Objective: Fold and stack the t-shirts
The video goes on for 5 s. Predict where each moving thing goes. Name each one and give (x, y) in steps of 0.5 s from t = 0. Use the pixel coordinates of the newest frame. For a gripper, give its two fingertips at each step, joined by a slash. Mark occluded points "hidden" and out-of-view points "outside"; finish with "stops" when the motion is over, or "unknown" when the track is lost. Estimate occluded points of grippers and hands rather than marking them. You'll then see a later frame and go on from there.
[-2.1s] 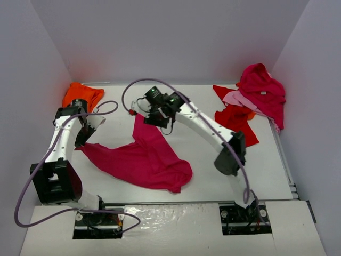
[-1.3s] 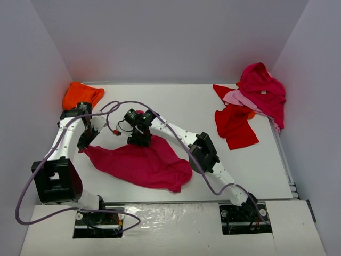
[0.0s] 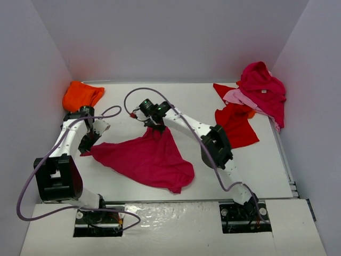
magenta t-shirt: (147, 161) (153, 158) (155, 159) (155, 159) (155, 161) (156, 158) (145, 166) (148, 166) (150, 165) (151, 165) (156, 169)
left gripper: (82, 153)/(84, 154) (82, 153)/(84, 154) (82, 154)/(85, 155) (82, 155)/(85, 157) (82, 156)/(85, 157) (82, 156)/(85, 157) (83, 158)/(86, 160) (85, 159)/(88, 160) (87, 159)/(90, 160) stops
right gripper: (157, 131)/(160, 132) (196, 132)/(199, 132) (189, 117)/(204, 124) (180, 120)/(197, 131) (195, 143)/(201, 146) (190, 132)/(195, 133) (182, 173)/(202, 175) (171, 157)/(184, 158) (160, 141)/(165, 142) (160, 146)/(166, 147) (163, 150)/(181, 158)

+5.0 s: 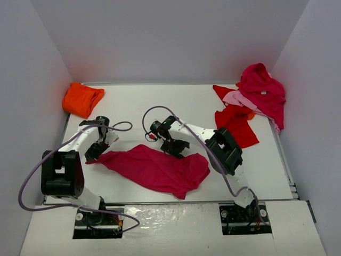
magenta t-shirt: (156, 169) (156, 169) (156, 169) (156, 169) (158, 171) (158, 169) (158, 169) (159, 168) (162, 168) stops
left gripper: (88, 161)/(91, 162) (88, 160)/(91, 161) (87, 160)/(90, 161) (87, 163)/(90, 164) (87, 165)/(90, 166) (88, 165)/(91, 166) (89, 166)/(91, 167) (90, 166)/(93, 167) (91, 166)/(97, 166) (91, 166)/(100, 165) (91, 166)/(99, 165)
right gripper: (163, 150)/(181, 158) (166, 135)/(184, 147) (156, 154)/(176, 162) (161, 163)/(179, 170) (179, 163)/(184, 165) (183, 135)/(201, 145) (172, 132)/(189, 143) (169, 145)/(183, 152) (189, 150)/(192, 151) (194, 138)/(197, 139) (190, 138)/(193, 139)

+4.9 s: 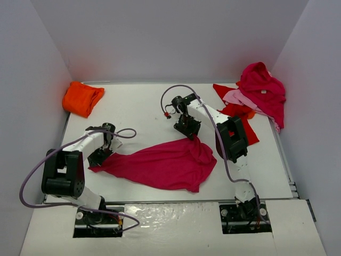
magenta t-shirt: (163, 165) (163, 165) (163, 134) (164, 110) (163, 119) (163, 132) (150, 126) (147, 144) (153, 149) (159, 140) (159, 143)
left gripper: (91, 166)/(100, 165) (91, 164)/(98, 163) (99, 114)/(102, 114) (99, 95)/(101, 95) (88, 97)/(90, 97) (76, 102)/(78, 101) (58, 113)/(60, 112) (48, 113)/(50, 112) (71, 91)/(73, 89) (113, 93)/(115, 92) (110, 104)/(113, 104)
right gripper: (190, 138)/(193, 139) (191, 138)/(193, 138) (206, 103)/(209, 103) (210, 85)/(212, 86) (216, 88)/(218, 89) (222, 95)/(224, 96) (231, 106)/(234, 107) (234, 111)/(236, 113) (218, 105)/(220, 106) (203, 103)/(206, 104) (204, 107)/(206, 108)

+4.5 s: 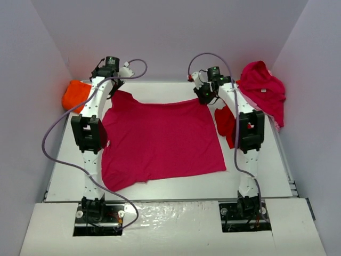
magenta t-shirt: (159, 140) (159, 143) (159, 145) (159, 148) (159, 150) (159, 150) (159, 150) (160, 147) (160, 144) stops
left gripper: (113, 92)/(115, 91) (111, 103)/(113, 103) (108, 115)/(110, 115) (108, 127)/(111, 127) (107, 135)/(115, 141) (114, 126)/(122, 130) (118, 125)/(125, 126) (113, 125)/(117, 126) (107, 124)/(109, 125) (108, 129)/(111, 130) (108, 144)/(111, 145)
right gripper: (203, 103)/(206, 103) (204, 107)/(206, 107) (204, 111)/(207, 111) (205, 121)/(208, 121) (205, 133)/(212, 128) (205, 118)/(211, 116) (204, 119)/(207, 119) (204, 117)/(207, 117) (202, 112)/(205, 112) (199, 126)/(201, 126) (206, 139)/(209, 138)

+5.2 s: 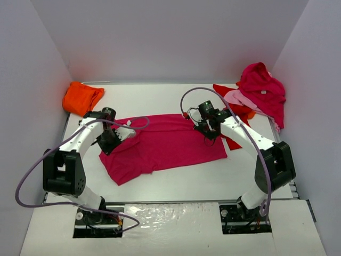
magenta t-shirt: (160, 144) (160, 144) (152, 129) (150, 125) (155, 125) stops
left gripper: (106, 153)/(108, 154) (111, 158)/(113, 159) (103, 137)/(105, 138) (102, 134)/(105, 135) (96, 134)/(98, 135) (101, 157)/(106, 159) (109, 156)/(112, 158) (109, 147)/(112, 149) (99, 128)/(106, 132) (99, 142)/(104, 147) (102, 147)/(106, 152)
right gripper: (210, 139)/(213, 139) (204, 147)/(206, 147) (193, 134)/(196, 133) (190, 131)/(192, 131) (200, 134)/(203, 133) (218, 132)/(223, 130) (219, 135)/(226, 131) (218, 137)/(226, 133) (217, 137)/(225, 134) (217, 140)/(225, 136) (217, 141)/(225, 136)

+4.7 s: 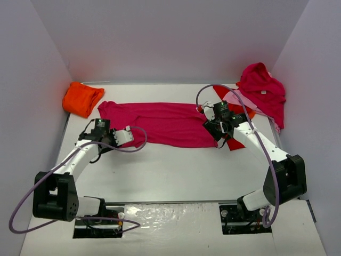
left gripper: (98, 148)/(103, 153) (105, 147)/(109, 151) (111, 146)/(114, 149) (117, 132)/(120, 134) (122, 117)/(125, 119) (113, 127)/(118, 131) (110, 135)/(114, 141) (114, 132)/(117, 138) stops

